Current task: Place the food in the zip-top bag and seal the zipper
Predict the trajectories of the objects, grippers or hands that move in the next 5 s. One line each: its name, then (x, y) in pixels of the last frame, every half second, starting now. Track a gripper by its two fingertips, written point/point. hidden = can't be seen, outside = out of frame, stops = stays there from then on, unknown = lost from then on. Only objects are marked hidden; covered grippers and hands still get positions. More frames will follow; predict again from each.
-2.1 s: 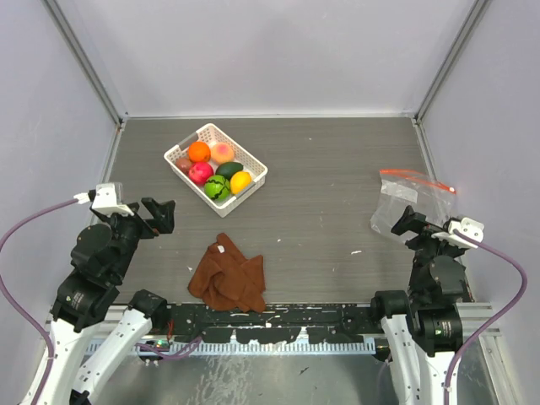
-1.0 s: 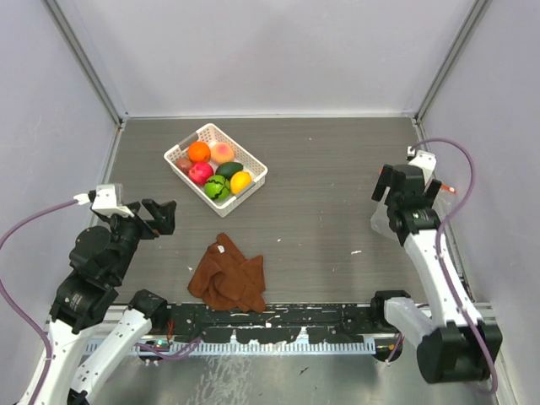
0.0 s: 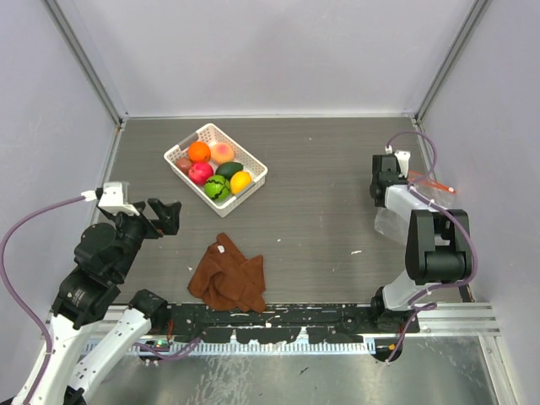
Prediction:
clear zip-top bag with orange zipper: (412, 208) (376, 195) (328, 190) (295, 197) (281, 203) (280, 207) (277, 203) (277, 200) (284, 192) (286, 191) (292, 190)
robot's left gripper: (147, 202)/(180, 201) (157, 200)/(190, 201) (192, 196)/(220, 194) (217, 200)/(241, 191) (228, 202)/(247, 192) (245, 207)/(253, 202) (250, 204)/(251, 204) (253, 201)/(253, 201) (267, 191)/(268, 191) (268, 185)/(269, 186) (269, 186)/(270, 186)
robot's right gripper: (397, 200)/(400, 200) (375, 177)/(375, 177) (330, 188)/(330, 188) (291, 212)/(291, 212) (279, 219)/(279, 219) (278, 223)/(278, 223) (279, 230)/(289, 220) (280, 218)/(308, 202) (280, 190)/(315, 187) (287, 188)/(315, 191) (308, 197)/(308, 197)

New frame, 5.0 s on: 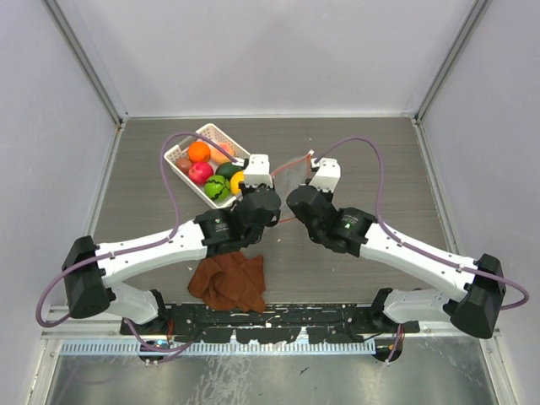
clear zip-top bag with orange zipper: (291, 190) (305, 196) (302, 207) (305, 207) (302, 203) (303, 203) (317, 203) (319, 202) (319, 202) (319, 202) (315, 200)
robot's left gripper: (269, 186)/(270, 186) (270, 195)/(276, 195) (269, 198)/(287, 199) (275, 204)/(281, 204) (276, 207)/(277, 207) (261, 206)/(274, 207) (214, 188)/(242, 187) (205, 178)/(235, 176) (204, 185)/(231, 182) (208, 191)/(234, 189) (207, 186)/(231, 182)
robot's right gripper: (306, 197)/(307, 197) (328, 192)/(329, 192) (312, 200)/(313, 200) (315, 200)/(315, 199) (331, 193)/(331, 193) (326, 195)/(327, 195) (320, 196)/(321, 196) (320, 195)/(320, 195) stops

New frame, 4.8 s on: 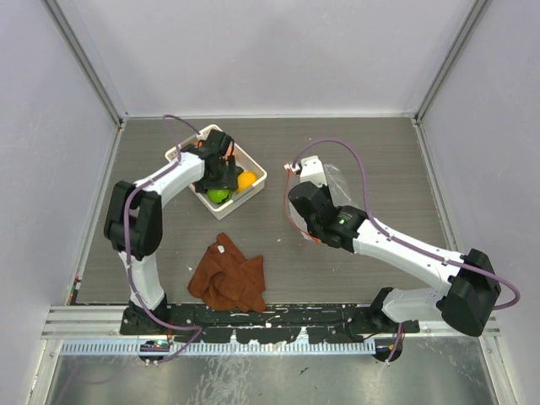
clear zip-top bag with orange zipper: (319, 202) (310, 198) (302, 199) (293, 203) (287, 206) (291, 201) (291, 201) (288, 205) (294, 205) (303, 200) (310, 195)
small green watermelon: (219, 191) (222, 185) (242, 187) (259, 191) (264, 199) (266, 206) (268, 211) (288, 223) (301, 222) (307, 219) (318, 216)
robot's left gripper: (208, 192)/(231, 189) (210, 182)/(233, 177) (237, 177)/(257, 182) (256, 180)/(273, 194) (263, 188)/(279, 204) (263, 193)/(281, 209) (265, 198)/(285, 215) (258, 191)/(282, 208) (240, 188)/(268, 198) (212, 180)/(243, 182) (192, 171)/(222, 167)
robot's right gripper: (317, 195)/(318, 194) (314, 191)/(314, 191) (306, 192)/(307, 192) (294, 199)/(294, 199) (284, 200)/(285, 200) (284, 199)/(284, 199) (281, 198)/(281, 198) (284, 199)/(284, 199) (295, 196)/(296, 196) (318, 191)/(318, 191) (326, 182)/(327, 182)

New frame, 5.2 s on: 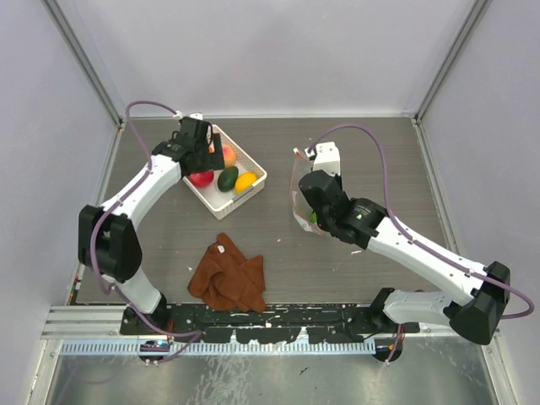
clear zip-top bag with orange zipper: (312, 193) (308, 192) (304, 192) (303, 193) (302, 194) (300, 196) (297, 200) (289, 204) (289, 205) stops
small green watermelon: (322, 215) (321, 214) (319, 213) (319, 213) (319, 213) (319, 214) (317, 214) (310, 213) (310, 214) (309, 218) (308, 219)
red apple: (201, 175) (201, 175) (201, 178) (204, 182) (204, 179) (216, 180) (235, 186) (244, 195) (255, 195) (259, 202) (264, 209)
robot's left gripper: (190, 169)/(219, 165) (190, 168)/(218, 166) (190, 176)/(217, 175) (195, 179)/(215, 177) (195, 175)/(216, 172) (206, 175)/(225, 169) (228, 177)/(245, 172) (236, 186)/(250, 180) (247, 183)/(259, 177) (251, 195)/(265, 189) (254, 199)/(271, 197)
robot's right gripper: (323, 183)/(323, 183) (312, 185)/(313, 185) (307, 187)/(308, 187) (306, 187)/(306, 187) (305, 188)/(306, 188) (303, 189)/(303, 189) (295, 191)/(295, 190) (278, 194)/(279, 194) (276, 193)/(276, 193) (274, 189)/(274, 189) (271, 190)/(272, 190)

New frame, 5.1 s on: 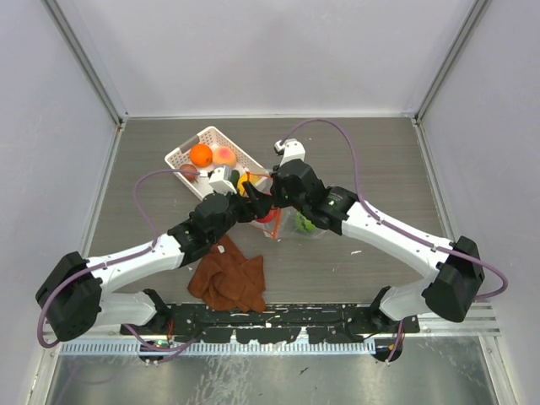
clear zip-top bag with orange zipper: (287, 208) (285, 209) (286, 209) (286, 209) (285, 207) (284, 205) (291, 204) (299, 203) (306, 202) (313, 202) (315, 202)
small green watermelon: (308, 219) (310, 218) (310, 218) (310, 217) (291, 225) (272, 232) (286, 230) (304, 228) (315, 226) (323, 226) (326, 226)
red apple: (265, 211) (289, 222) (289, 221) (290, 219) (286, 220) (282, 221) (292, 213) (303, 204) (308, 202) stops
robot's left gripper: (254, 199)/(273, 196) (246, 196)/(271, 194) (233, 208)/(258, 205) (252, 222)/(257, 221) (263, 204)/(263, 204) (275, 194)/(275, 194) (272, 197)/(272, 197) (274, 196)/(275, 196) (277, 196)/(279, 196) (254, 185)/(272, 185) (221, 177)/(246, 173)
robot's right gripper: (272, 190)/(272, 190) (274, 192)/(275, 192) (277, 193)/(277, 193) (278, 193)/(279, 193) (294, 191)/(294, 191) (314, 192)/(314, 192) (327, 187)/(328, 187) (332, 182)/(332, 182) (339, 178)/(340, 178) (336, 176)/(337, 176) (331, 180)/(332, 179)

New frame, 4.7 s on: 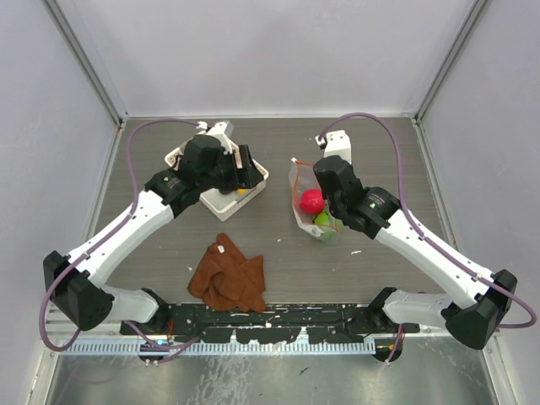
clear zip-top bag with orange zipper: (316, 202) (315, 201) (314, 200) (311, 201) (311, 201) (308, 201) (305, 203) (297, 212) (292, 216) (287, 217) (288, 218)
small green watermelon: (327, 225) (325, 226) (324, 226) (323, 226) (323, 226) (322, 226) (321, 227) (317, 227) (307, 231) stops
red apple: (312, 202) (313, 203) (312, 203) (310, 203) (310, 204) (308, 205) (307, 206) (299, 209) (291, 211) stops
dark green avocado: (229, 181) (229, 181) (227, 182) (224, 182) (223, 184) (228, 177) (246, 176) (260, 182) (267, 190) (266, 196) (272, 218)
robot's left gripper: (241, 178)/(262, 177) (211, 179)/(235, 174) (214, 177)/(238, 173) (217, 185)/(236, 182) (218, 187)/(234, 184) (225, 178)/(240, 174) (245, 178)/(258, 173) (259, 181)/(270, 179) (267, 187)/(278, 186) (264, 193)/(278, 193) (260, 201)/(278, 202)
robot's right gripper: (334, 177)/(334, 177) (330, 180)/(330, 180) (325, 181)/(325, 181) (320, 182)/(321, 181) (318, 182)/(319, 182) (315, 183)/(315, 183) (308, 186)/(308, 186) (293, 191)/(293, 191) (286, 189)/(287, 189) stops

